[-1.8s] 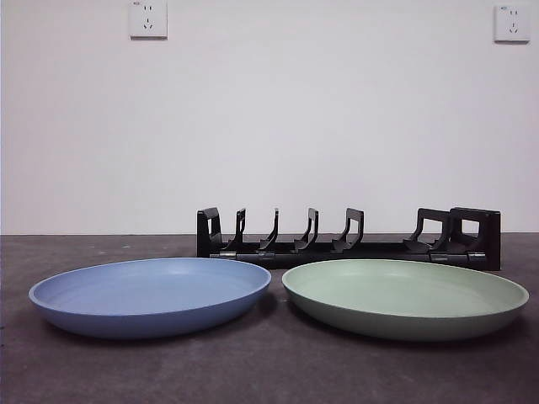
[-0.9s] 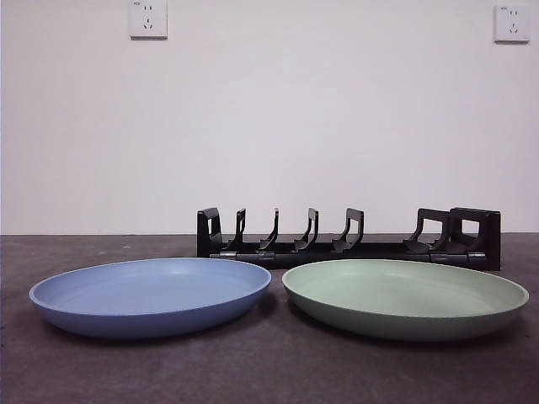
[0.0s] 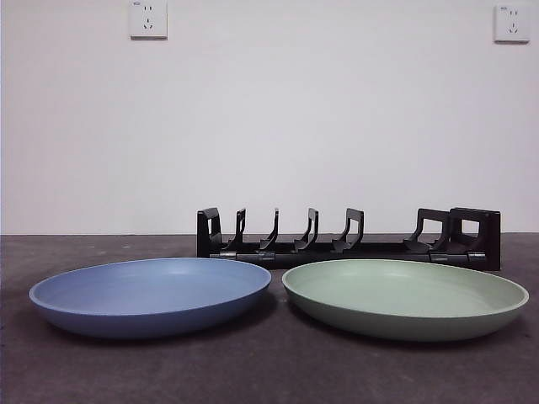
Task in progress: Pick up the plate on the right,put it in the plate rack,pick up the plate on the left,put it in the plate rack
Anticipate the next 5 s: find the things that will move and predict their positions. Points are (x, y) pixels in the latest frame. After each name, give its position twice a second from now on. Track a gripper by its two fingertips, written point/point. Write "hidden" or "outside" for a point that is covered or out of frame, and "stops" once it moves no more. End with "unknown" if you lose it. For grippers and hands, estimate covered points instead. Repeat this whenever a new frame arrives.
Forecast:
left gripper: outside outside outside outside outside (141, 10)/(141, 2) (153, 23)/(152, 13) (156, 27)/(155, 17) stops
right gripper: outside outside outside outside (502, 9)/(537, 25) (483, 121)/(537, 140) (460, 227)/(537, 250) (452, 266)/(531, 289) (476, 277)/(510, 283) (484, 280)/(500, 282) (486, 282)/(493, 281)

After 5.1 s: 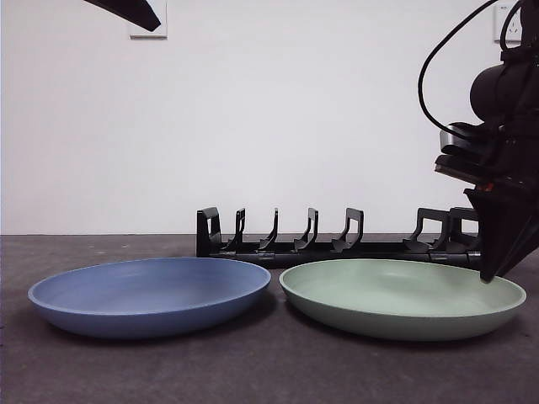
green plate: (403, 298) (397, 275) (387, 208) (375, 93) (372, 37) (334, 13) (333, 8) (329, 17) (325, 19) (297, 22) (271, 33)
left gripper: (157, 27)/(156, 17) (162, 24)/(160, 15) (167, 21)/(166, 13) (193, 4)/(192, 0) outside (234, 49)/(232, 12) (241, 39)/(239, 9) (252, 26)/(249, 15) (253, 26)/(250, 20) (256, 22)/(254, 17) (265, 8)/(261, 6)
right gripper: (486, 282)/(493, 281) (476, 246)/(483, 244) (465, 177)/(472, 175) (455, 71)/(463, 71) (456, 19)/(464, 19) outside outside outside outside outside outside

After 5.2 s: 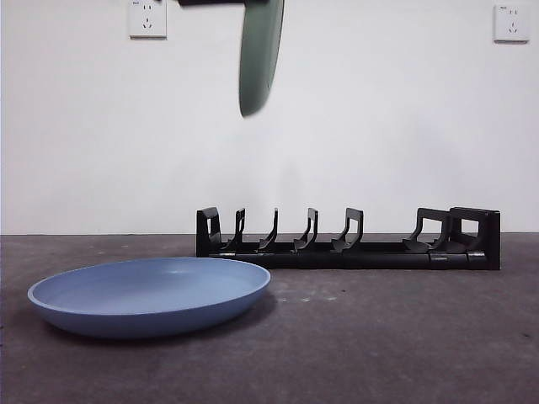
green plate: (262, 39) (267, 121) (261, 172) (263, 187) (269, 192) stops
left gripper: (269, 1)/(264, 0) (278, 95)/(274, 91) (275, 150)/(271, 146) (279, 170)/(275, 165) (277, 146)/(265, 130) (217, 8)/(209, 0) outside outside outside outside outside
right gripper: outside outside outside outside outside outside (280, 61)/(321, 98) (252, 187)/(295, 210) (241, 244)/(281, 260) (235, 272)/(271, 281) (249, 283)/(257, 281)

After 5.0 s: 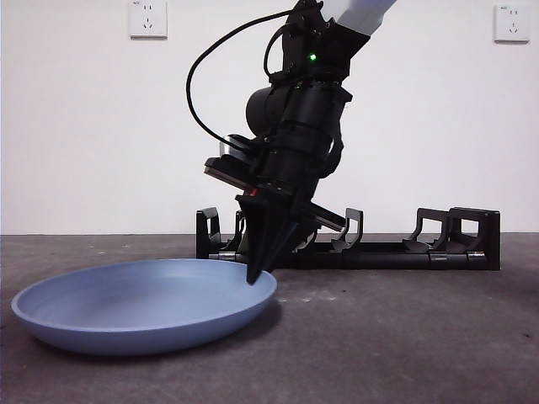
blue plate: (144, 306) (205, 102) (242, 35) (247, 34) (262, 40) (330, 19) (353, 52) (351, 121) (342, 161) (339, 185) (349, 195)
left gripper: outside outside (132, 33)/(140, 1) (166, 31)/(168, 7) (179, 27)/(179, 17) outside outside (378, 106)/(373, 106) (369, 135)/(365, 135) (366, 162)/(362, 162) (377, 165)/(355, 169)
right gripper: (250, 284)/(256, 281) (311, 99)/(319, 99) (352, 39)/(360, 39) (356, 42)/(367, 45) (353, 35)/(382, 46) outside outside outside outside outside outside

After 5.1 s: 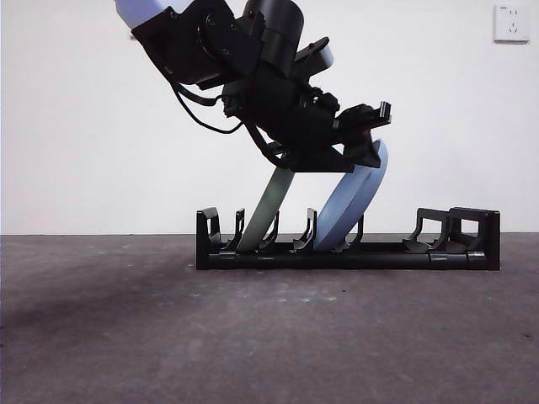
left gripper: (380, 165)/(354, 170) (388, 157)/(360, 163) (388, 83)/(357, 94) outside outside outside outside outside outside outside outside

